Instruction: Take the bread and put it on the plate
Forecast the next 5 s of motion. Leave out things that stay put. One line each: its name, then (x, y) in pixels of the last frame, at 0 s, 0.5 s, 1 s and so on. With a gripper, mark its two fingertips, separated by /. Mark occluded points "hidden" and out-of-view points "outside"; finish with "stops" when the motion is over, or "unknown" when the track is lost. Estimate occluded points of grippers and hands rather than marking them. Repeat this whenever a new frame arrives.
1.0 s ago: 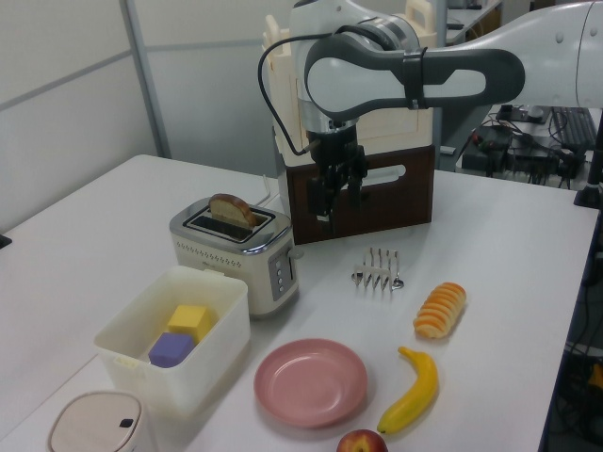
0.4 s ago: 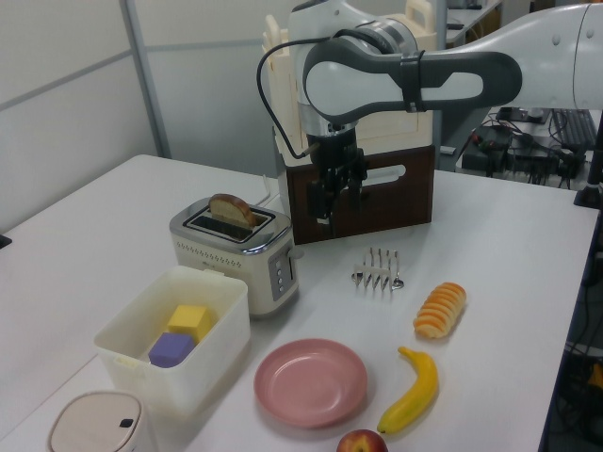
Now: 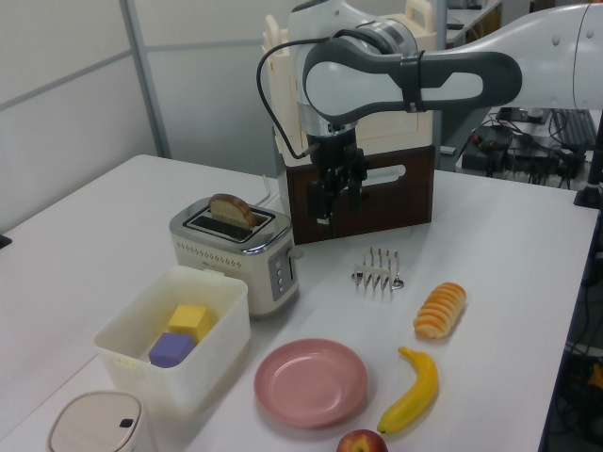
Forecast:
slice of bread: (235, 227) (235, 227) (235, 227) (235, 227) (235, 227) (235, 227) (235, 227) (235, 227) (234, 209) (231, 164) (257, 179)
gripper: (355, 209)/(330, 233) (353, 212)/(328, 237) (350, 212)/(326, 236) (325, 207)/(299, 229) (302, 200)/(274, 221) (273, 177)/(244, 196) (264, 191)/(238, 212) (256, 209)/(239, 227) (241, 202)/(238, 205) (232, 152)/(228, 154) (260, 159)/(256, 160)

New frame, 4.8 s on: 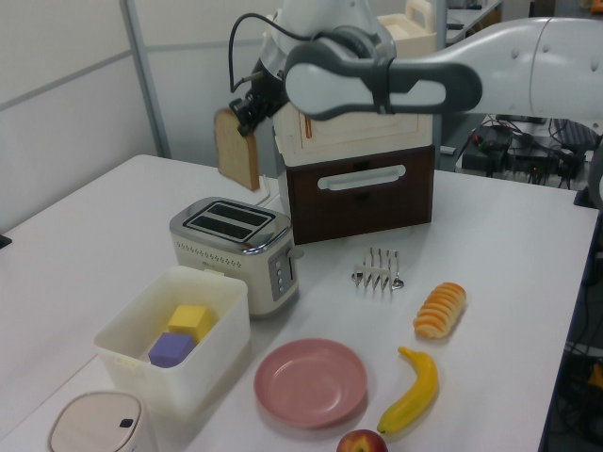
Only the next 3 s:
slice of bread: (236, 149) (296, 240) (306, 278) (317, 306) (318, 333) (306, 387) (311, 393)
gripper: (248, 133)/(244, 134) (300, 209)/(297, 211) (305, 247)/(303, 250) (306, 282)/(305, 287) (315, 279)/(312, 299) (310, 271)/(304, 313) (320, 243)/(302, 276)

